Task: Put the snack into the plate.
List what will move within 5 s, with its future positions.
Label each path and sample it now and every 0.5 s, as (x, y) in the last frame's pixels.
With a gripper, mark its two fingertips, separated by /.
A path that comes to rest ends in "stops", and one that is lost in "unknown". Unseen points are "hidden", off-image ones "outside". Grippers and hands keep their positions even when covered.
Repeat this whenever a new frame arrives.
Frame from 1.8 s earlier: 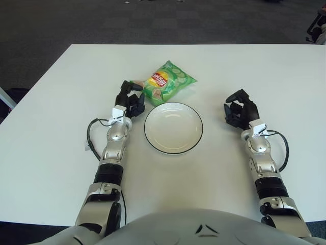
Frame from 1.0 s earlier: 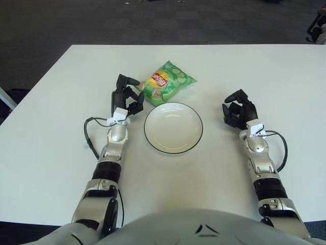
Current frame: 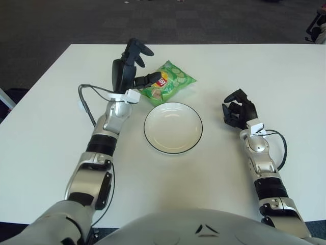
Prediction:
left gripper: (161, 74)/(154, 55) (168, 72)/(165, 50) (170, 76)/(165, 50) (174, 80)/(166, 55) (175, 83)/(166, 59) (176, 85)/(166, 61) (175, 87)/(166, 63) (174, 89)/(166, 65) (173, 90)/(166, 67) (171, 88)/(164, 67) (168, 87)/(162, 66)

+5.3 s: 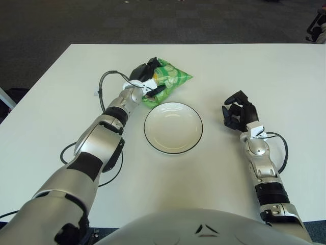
green chip bag: (160, 81) (159, 64) (163, 57) (167, 49) (170, 60) (171, 79) (168, 98) (161, 119) (159, 130) stops
left gripper: (166, 86)/(161, 65) (160, 77)/(158, 53) (161, 73)/(162, 44) (162, 68)/(166, 35) (163, 77)/(169, 44) (162, 91)/(173, 60) (158, 105)/(175, 78) (154, 114)/(180, 93) (158, 112)/(189, 90) (163, 109)/(193, 78) (162, 114)/(193, 82)

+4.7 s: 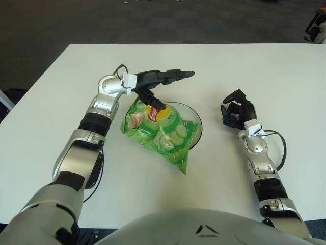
green chip bag: (160, 131) (160, 130) (160, 128) (161, 129) (165, 128) (170, 127) stops
left gripper: (165, 108)/(195, 73) (161, 118)/(192, 88) (168, 106)/(190, 72) (171, 90)/(182, 57) (168, 79)/(173, 50) (164, 69)/(165, 45) (146, 63)/(145, 48) (127, 51)/(123, 47) (128, 59)/(126, 58) (134, 73)/(135, 72) (140, 88)/(143, 86)

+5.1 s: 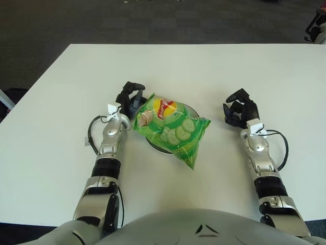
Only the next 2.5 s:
left gripper: (141, 90)/(145, 88) (144, 90)/(147, 88) (145, 90)/(148, 88) (144, 89)/(148, 88) (137, 93)/(141, 91) (134, 93)/(136, 90)
right gripper: (224, 104)/(226, 102) (225, 104)/(227, 102) (227, 102)/(229, 101) (232, 100)/(234, 98) stops

